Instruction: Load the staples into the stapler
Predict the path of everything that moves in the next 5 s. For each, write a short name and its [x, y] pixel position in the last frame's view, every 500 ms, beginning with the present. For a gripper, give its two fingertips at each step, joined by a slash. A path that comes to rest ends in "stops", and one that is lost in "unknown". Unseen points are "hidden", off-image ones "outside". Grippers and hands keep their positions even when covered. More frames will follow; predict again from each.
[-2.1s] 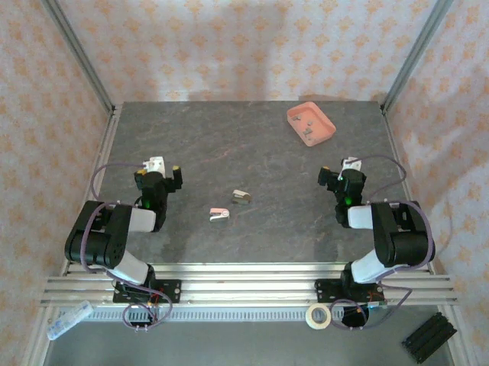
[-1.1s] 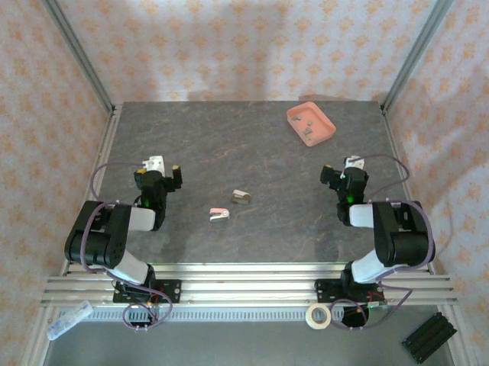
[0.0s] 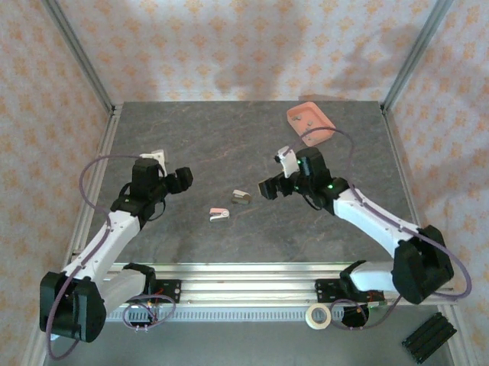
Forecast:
robot's left gripper: [168, 176]/[188, 172] [173, 189]/[191, 183] [174, 191]/[192, 185] [182, 194]/[197, 189] [211, 194]/[221, 189] [225, 191]/[233, 188] [234, 189]/[238, 188] [236, 187]/[239, 187] [237, 185]/[239, 188] [237, 191]/[238, 195] [237, 195]/[238, 199]
robot's right gripper: [262, 183]/[283, 171] [239, 206]/[249, 187] [238, 211]/[244, 192] [240, 205]/[242, 196] [240, 198]/[241, 191] [236, 193]/[237, 186] [235, 193]/[237, 186] [238, 193]/[243, 178] [249, 193]/[250, 178] [246, 200]/[244, 188] [244, 204]/[241, 194]

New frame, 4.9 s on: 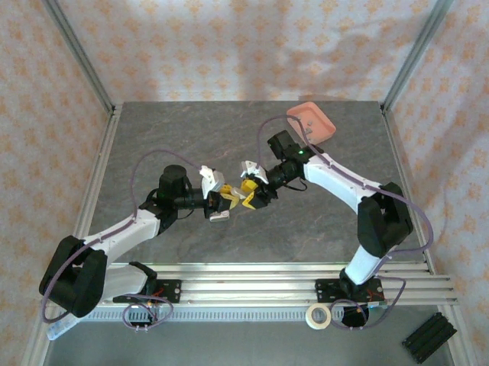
beige mini stapler: [239, 194] [240, 194] [252, 197] [254, 195] [253, 191] [253, 191] [254, 192] [254, 192] [252, 189] [252, 191] [250, 194]
robot's left gripper: [237, 194]/[238, 198] [237, 193]/[238, 199] [224, 181]/[233, 190] [222, 185]/[231, 189] [228, 188]/[235, 190] [239, 188]/[245, 190] [239, 189]/[245, 191] [239, 190]/[245, 192] [237, 194]/[244, 196] [230, 185]/[241, 197] [238, 192]/[243, 211]
robot's right gripper: [244, 204]/[242, 194] [242, 199]/[242, 195] [255, 203]/[256, 199] [257, 197]/[259, 194] [255, 196]/[257, 192] [254, 197]/[256, 194] [255, 197]/[257, 193] [257, 196]/[259, 193] [254, 190]/[256, 187] [256, 191]/[258, 188] [253, 197]/[254, 193]

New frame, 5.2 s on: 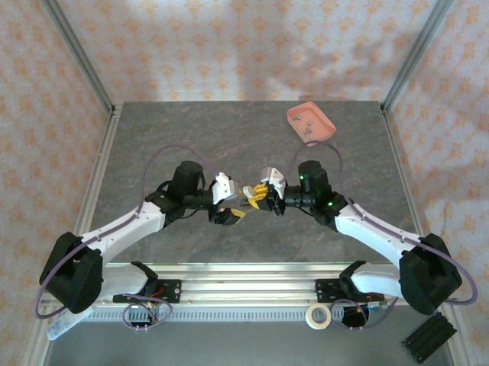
beige mini stapler: [248, 196] [248, 197] [248, 196] [248, 190] [245, 184] [240, 172] hidden hidden hidden hidden hidden
robot's left gripper: [242, 194]/[245, 214] [247, 198]/[248, 213] [248, 204]/[249, 209] [245, 195]/[247, 201] [242, 188]/[245, 193] [235, 183]/[239, 185] [236, 188]/[241, 188] [238, 194]/[242, 194] [237, 199]/[242, 198] stops
robot's right gripper: [251, 198]/[252, 194] [250, 200]/[250, 196] [249, 200]/[250, 196] [250, 193]/[254, 183] [251, 188]/[261, 176] [272, 174]/[289, 173] [279, 179]/[296, 181] [284, 183]/[300, 185] stops

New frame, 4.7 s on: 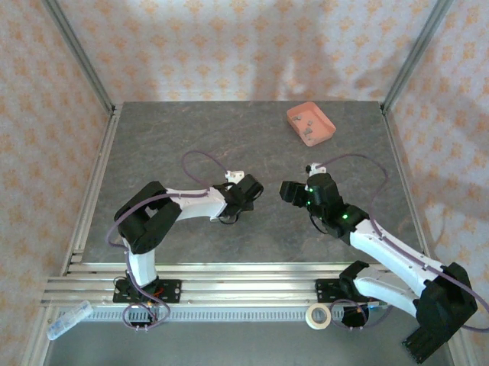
pink mini stapler: [219, 215] [219, 215] [219, 215] [219, 215] [219, 215] [219, 215] [219, 215] [219, 214] [219, 213] [223, 205] [228, 198]
robot's left gripper: [236, 199]/[244, 198] [239, 198]/[245, 197] [242, 196]/[249, 195] [238, 183]/[251, 182] [207, 186]/[220, 182] [174, 203]/[186, 195] [174, 211]/[185, 201] [177, 211]/[187, 202] [182, 214]/[192, 205] [205, 200]/[211, 192] [222, 198]/[227, 193]
robot's right gripper: [285, 184]/[301, 186] [287, 185]/[303, 187] [287, 185]/[304, 187] [284, 190]/[301, 190] [264, 191]/[281, 188] [232, 206]/[245, 195] [228, 225]/[232, 206] [226, 225]/[228, 207] [223, 216]/[224, 209] [232, 211]/[233, 204] [230, 200]/[232, 193]

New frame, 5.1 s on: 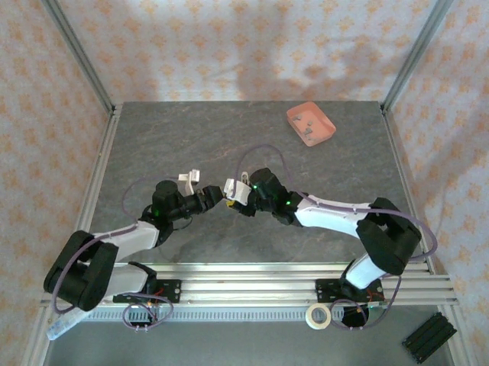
pink mini stapler: [228, 197] [227, 194] [228, 193] [228, 192] [228, 191] [229, 192] [230, 196] [231, 202] [232, 206] stops
robot's left gripper: [222, 196]/[227, 192] [224, 195]/[229, 193] [227, 194]/[232, 193] [231, 193]/[233, 192] [232, 191]/[235, 191] [229, 190]/[232, 192] [231, 196]/[234, 200] [233, 203]/[234, 209] [233, 205]/[235, 212] [230, 207]/[231, 214] [229, 207]/[231, 214]
robot's right gripper: [230, 200]/[232, 193] [229, 197]/[231, 190] [230, 197]/[232, 190] [231, 196]/[233, 190] [232, 197]/[235, 188] [229, 201]/[235, 184] [238, 206]/[244, 187] [240, 214]/[243, 194] [241, 217]/[242, 198] [241, 205]/[249, 191] [232, 207]/[246, 196]

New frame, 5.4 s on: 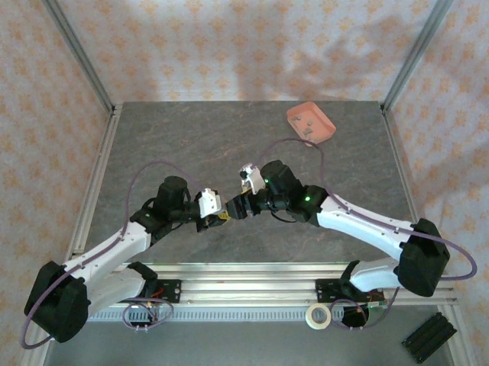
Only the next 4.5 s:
pink mini stapler: [230, 207] [231, 207] [233, 207] [236, 207] [241, 206] [246, 204] [251, 202] [256, 205] [257, 209] [251, 210]
robot's left gripper: [230, 208]/[231, 215] [231, 207]/[232, 214] [230, 206]/[232, 213] [232, 205]/[233, 212] [233, 200]/[235, 207] [236, 196]/[238, 203] [234, 191]/[239, 204] [223, 188]/[234, 204] [227, 195]/[237, 211] [238, 202]/[246, 219]
robot's right gripper: [226, 206]/[241, 197] [226, 206]/[241, 198] [236, 201]/[253, 195] [247, 201]/[264, 198] [251, 195]/[265, 197] [246, 194]/[250, 197] [258, 193]/[261, 194] [273, 195]/[276, 195] [263, 200]/[267, 199] [257, 202]/[261, 201]

